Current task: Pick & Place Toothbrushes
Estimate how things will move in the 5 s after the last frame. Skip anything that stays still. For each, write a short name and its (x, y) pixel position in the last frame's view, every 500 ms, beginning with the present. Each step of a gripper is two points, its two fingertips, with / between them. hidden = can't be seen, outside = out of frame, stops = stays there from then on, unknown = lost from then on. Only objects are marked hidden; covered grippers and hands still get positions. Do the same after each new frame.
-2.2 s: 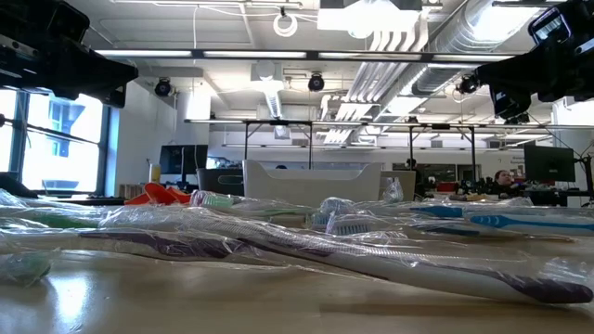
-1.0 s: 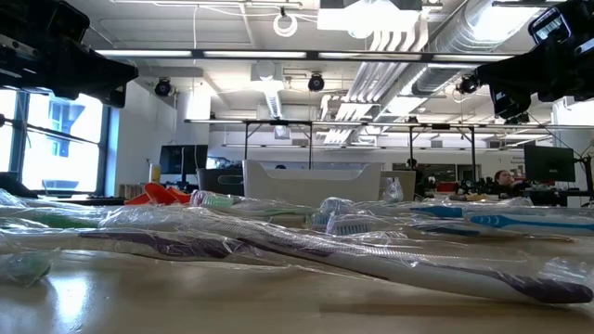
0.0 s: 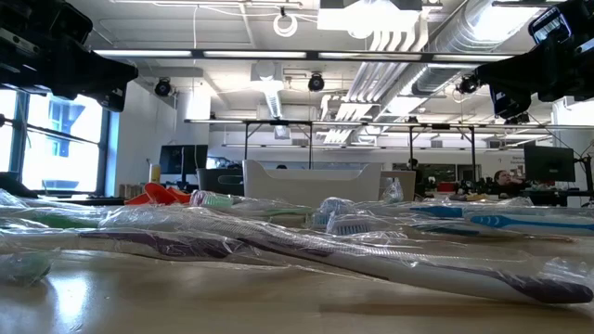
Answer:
robot's left gripper: (136, 81)/(136, 81) (136, 81)/(136, 81) (136, 81)/(136, 81) (138, 66)/(138, 66) (149, 64)/(149, 64) (155, 71)/(155, 71) stops
robot's right gripper: (477, 76)/(476, 76) (477, 76)/(476, 76) (477, 76)/(476, 76) (476, 61)/(476, 61) (474, 45)/(474, 45) (467, 46)/(467, 46) (450, 60)/(450, 60) (431, 69)/(431, 69) (423, 92)/(423, 92) (416, 87)/(416, 87) (425, 116)/(425, 116)

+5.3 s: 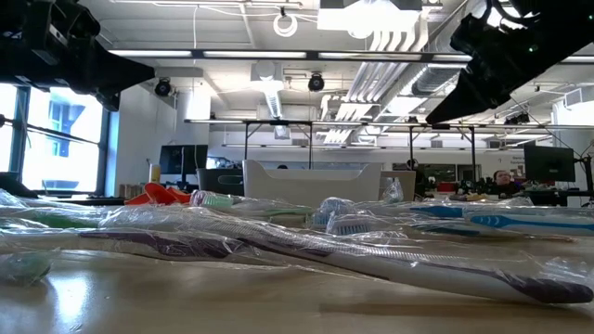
wrapped purple and white toothbrush: (481, 201) (481, 201) (481, 201) (481, 201) (483, 201) (486, 184) (468, 124) (445, 92) (425, 68) (404, 61) (382, 81)
robot's right gripper: (427, 122)/(427, 122) (437, 143)/(439, 145) (460, 187)/(462, 186) (456, 211)/(459, 208) (457, 210)/(458, 210) (442, 177)/(442, 177) (422, 102)/(422, 102) (414, 51)/(414, 51) (401, 27)/(402, 28) (387, 30)/(387, 30) (368, 55)/(369, 55)

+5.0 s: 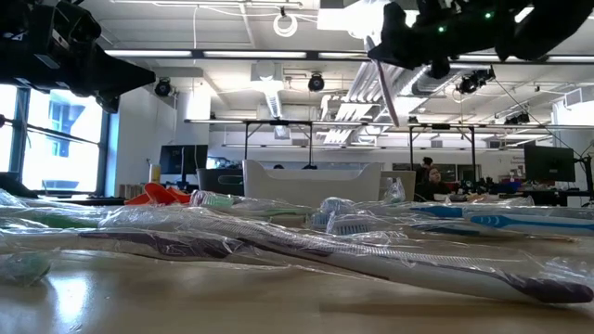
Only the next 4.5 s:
wrapped purple and white toothbrush: (382, 81) (365, 87) (362, 111) (363, 136) hidden hidden hidden hidden hidden hidden
robot's right gripper: (368, 55)/(369, 55) (351, 65)/(351, 65) (349, 92)/(349, 93) (351, 133)/(351, 133) (357, 158)/(358, 158) (359, 161)/(360, 162) (356, 181)/(357, 181) (355, 183)/(360, 184) (352, 173)/(359, 175) (344, 141)/(349, 143)

